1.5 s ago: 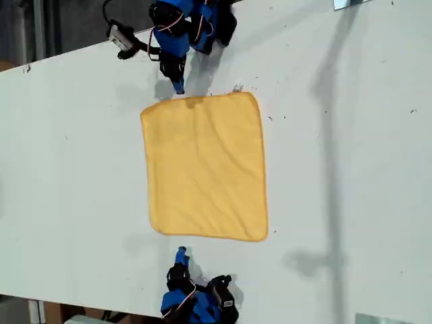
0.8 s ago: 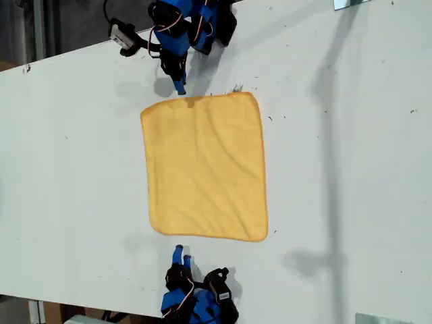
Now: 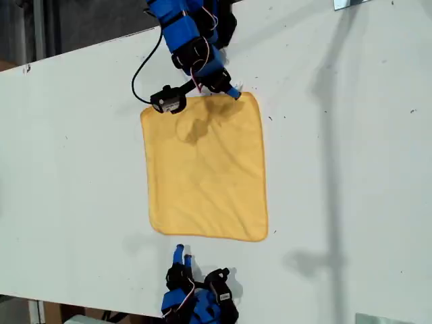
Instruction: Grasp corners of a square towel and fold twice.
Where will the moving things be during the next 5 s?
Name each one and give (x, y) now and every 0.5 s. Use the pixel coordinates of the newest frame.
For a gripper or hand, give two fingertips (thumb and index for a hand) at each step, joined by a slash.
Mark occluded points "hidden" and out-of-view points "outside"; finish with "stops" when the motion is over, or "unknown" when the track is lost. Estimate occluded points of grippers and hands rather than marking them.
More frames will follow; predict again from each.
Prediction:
yellow square towel: (205, 167) (205, 167) (206, 167) (206, 167) (206, 167) (200, 168) (180, 169) (160, 170) (148, 171) stops
left gripper (upper arm): (239, 97)/(227, 91) (242, 101)/(233, 96) (245, 104)/(239, 100) (246, 107)/(243, 103) (246, 106)/(243, 103) (232, 107)/(229, 104) (190, 110)/(188, 106) (148, 113)/(146, 109) (124, 114)/(123, 110) (127, 113)/(125, 109) (130, 112)/(128, 108)
right gripper (lower arm): (180, 245)/(188, 255) (187, 243)/(193, 254) (193, 241)/(198, 252) (212, 232)/(214, 244) (245, 221)/(244, 232) (241, 224)/(240, 234) (194, 229)/(194, 237) (148, 233)/(147, 240) (122, 236)/(122, 241) (129, 234)/(130, 240) (136, 233)/(137, 238)

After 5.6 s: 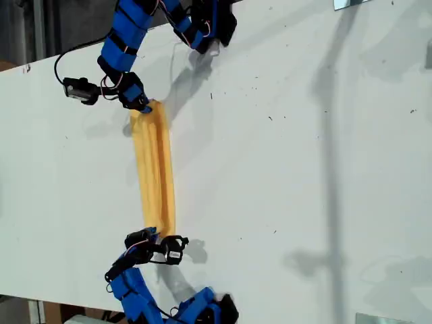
yellow square towel: (154, 169) (155, 169) (155, 164) (155, 159) (155, 155) (147, 124) (143, 147) (144, 155) (142, 166) (144, 173) (145, 175)
left gripper (upper arm): (150, 111)/(149, 107) (155, 123)/(152, 106) (153, 119)/(151, 103) (151, 113)/(149, 101) (149, 108)/(146, 98) (148, 77)/(147, 71) (124, 128)/(123, 123) (137, 164)/(134, 159) (130, 181)/(129, 175) (134, 195)/(133, 181) (131, 184)/(131, 168)
right gripper (lower arm): (155, 229)/(157, 234) (156, 225)/(159, 238) (157, 235)/(161, 248) (158, 247)/(164, 258) (159, 258)/(166, 268) (166, 256)/(174, 264) (173, 253)/(181, 261) stops
operator's hand: outside outside outside outside outside outside outside (412, 87)/(419, 116) (403, 103)/(411, 131) (411, 105)/(420, 141) outside

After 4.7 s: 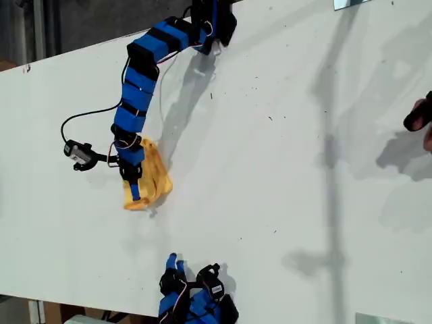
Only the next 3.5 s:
yellow square towel: (145, 175) (145, 175) (145, 175) (177, 172) (199, 169) stops
left gripper (upper arm): (136, 200)/(135, 182) (128, 176)/(128, 161) (129, 170)/(127, 159) (166, 168)/(162, 156) (178, 164)/(173, 151) (155, 132)/(155, 119) (158, 95)/(164, 85) (182, 97)/(188, 89)
operator's hand: (416, 105)/(425, 144) outside (369, 99)/(387, 110) outside outside outside outside outside

